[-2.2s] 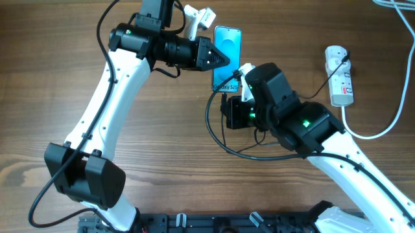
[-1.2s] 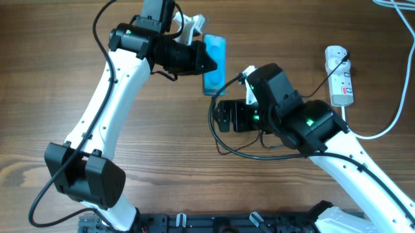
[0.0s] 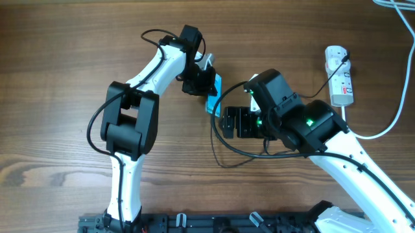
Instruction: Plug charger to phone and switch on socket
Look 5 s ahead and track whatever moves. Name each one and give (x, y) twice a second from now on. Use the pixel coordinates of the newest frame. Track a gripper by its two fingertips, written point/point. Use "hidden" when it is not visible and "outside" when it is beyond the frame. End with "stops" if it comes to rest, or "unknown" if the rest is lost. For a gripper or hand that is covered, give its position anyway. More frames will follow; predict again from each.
robot's left gripper: (214, 95)/(217, 94) (197, 98)/(213, 97) (174, 75)/(205, 69) (151, 56)/(188, 47) stops
robot's right gripper: (221, 123)/(254, 124) (237, 123)/(272, 126) (301, 85)/(333, 101) (371, 64)/(396, 88) (358, 74)/(380, 94) (351, 73)/(373, 93) (350, 73)/(372, 93) (347, 74)/(368, 94) (360, 76)/(384, 100) (320, 95)/(352, 113) (302, 124)/(334, 137)

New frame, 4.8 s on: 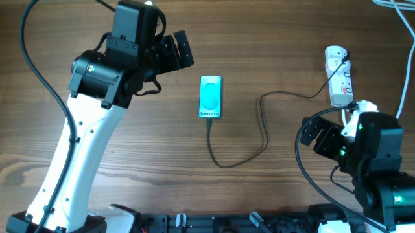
robot's right gripper: (305, 121)/(338, 134) (300, 125)/(333, 138) (299, 121)/(333, 131) (296, 113)/(331, 116) (306, 124)/(345, 122) (309, 131)/(350, 125) (308, 131)/(350, 125) (306, 129)/(348, 120) (291, 122)/(329, 112) (290, 120)/(326, 112) (288, 123)/(323, 116)

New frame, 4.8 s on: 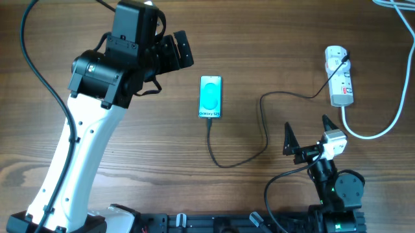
robot's left gripper: (150, 56)/(188, 46) (150, 56)/(188, 46) (150, 56)/(188, 46) (150, 56)/(188, 46) (150, 59)/(187, 50) (144, 78)/(181, 70) (136, 104)/(171, 99) (140, 110)/(173, 118) (136, 117)/(169, 126) (127, 116)/(161, 125) (128, 122)/(161, 128)

